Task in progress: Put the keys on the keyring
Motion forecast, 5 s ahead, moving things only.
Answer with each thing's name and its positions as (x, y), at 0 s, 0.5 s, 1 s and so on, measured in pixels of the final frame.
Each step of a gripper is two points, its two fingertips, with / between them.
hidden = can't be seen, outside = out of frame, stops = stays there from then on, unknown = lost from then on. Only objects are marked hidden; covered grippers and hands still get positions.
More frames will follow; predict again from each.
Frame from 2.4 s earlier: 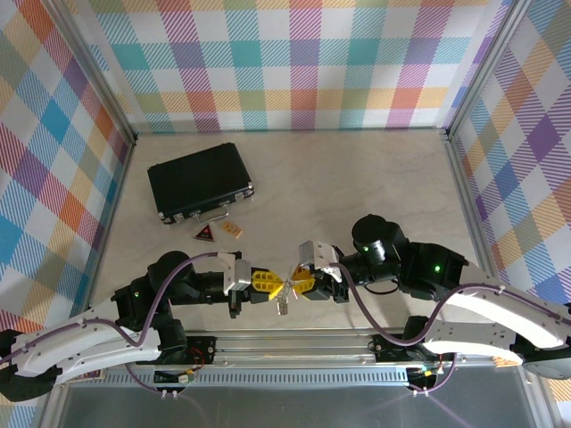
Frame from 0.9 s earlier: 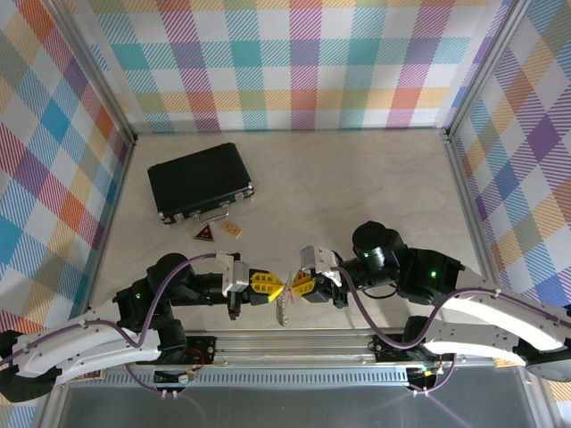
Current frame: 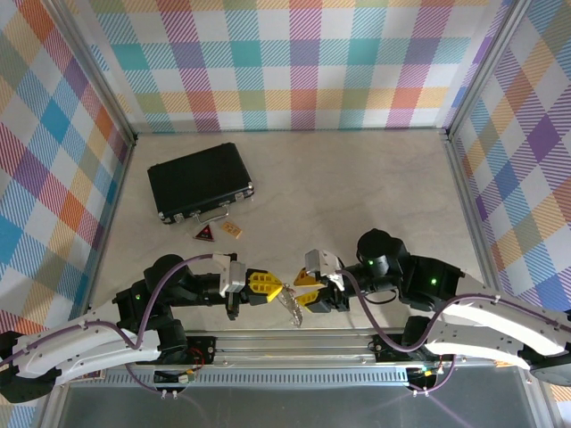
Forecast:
metal key organizer with rings: (289, 302) (288, 302) (281, 294) (281, 295) (283, 294) (280, 291) (279, 292) (280, 291) (277, 290) (273, 289) (271, 286)
key with yellow tag: (276, 292) (276, 292) (276, 291) (274, 290) (274, 289) (274, 289) (273, 288) (273, 287) (270, 286) (267, 283) (266, 281)
key with red tag: (292, 295) (289, 293) (286, 286) (286, 285) (287, 285) (286, 285) (285, 284) (284, 286) (281, 284) (278, 281) (276, 278)
robot's left gripper: (282, 286)/(282, 286) (282, 285)/(282, 286) (282, 283)/(282, 284) (281, 282)/(281, 283) (280, 282)/(280, 282) (280, 281)/(280, 282) (279, 280)/(279, 281) (278, 280)/(279, 280) (275, 277)/(275, 278) (274, 276)/(274, 277) (271, 272)/(271, 272)
robot's right gripper: (296, 300)/(295, 286) (289, 299)/(289, 284) (284, 300)/(283, 285) (284, 292)/(284, 285) (285, 296)/(285, 283) (281, 296)/(282, 280) (281, 293)/(281, 282) (282, 294)/(284, 278) (277, 291)/(278, 280) (273, 295)/(274, 283) (271, 286)/(273, 275)

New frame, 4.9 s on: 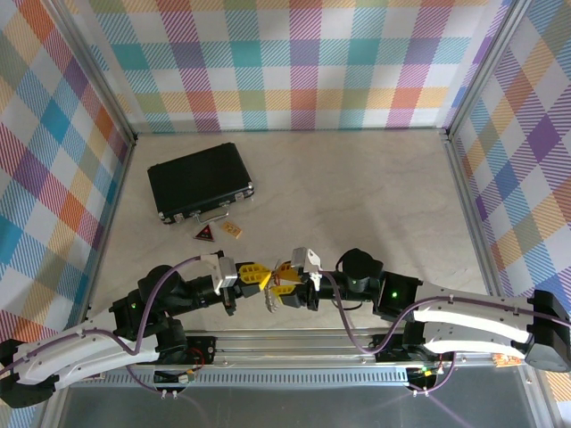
robot's right gripper: (271, 289)/(274, 277) (270, 284)/(271, 278) (268, 287)/(270, 278) (267, 286)/(269, 278) (268, 284)/(270, 277) (269, 285)/(273, 272) (271, 281)/(273, 274) (272, 276)/(273, 276) (275, 276)/(275, 275) (279, 275)/(280, 274) (281, 273)/(281, 272)

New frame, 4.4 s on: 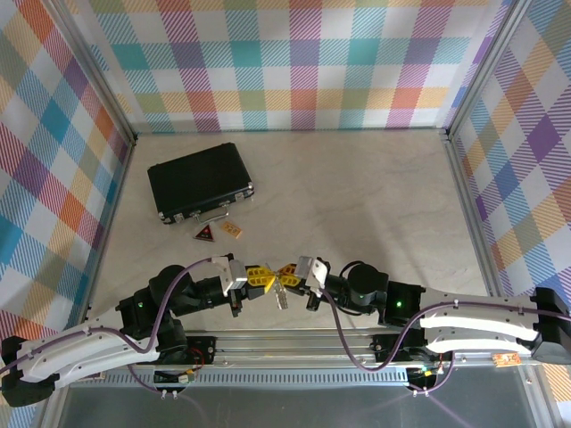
metal key organizer with rings: (277, 286) (276, 284) (274, 282) (271, 275) (278, 248) (284, 236) (288, 226) (287, 224) (282, 223) (278, 223) (283, 234)
key with yellow tag: (270, 284) (270, 282) (270, 281) (270, 282) (282, 244) (288, 229) hidden hidden hidden hidden hidden
key with red tag: (281, 276) (280, 273) (278, 270) (274, 264) hidden hidden hidden hidden hidden hidden hidden
robot's left gripper: (275, 276)/(276, 277) (273, 274)/(273, 275) (273, 273)/(274, 273) (268, 261)/(275, 276) (255, 252)/(269, 275) (244, 245)/(266, 276) (233, 242)/(261, 267) (240, 239)/(268, 263) (236, 241)/(264, 264) stops
robot's right gripper: (278, 275)/(278, 275) (280, 274)/(281, 273) (280, 268)/(280, 267) (276, 260)/(276, 260) (283, 240)/(283, 239) (291, 221)/(291, 220) (295, 214)/(296, 213) (287, 208)/(288, 208) (284, 207)/(285, 207) (280, 207)/(280, 207) (294, 234)/(294, 233)

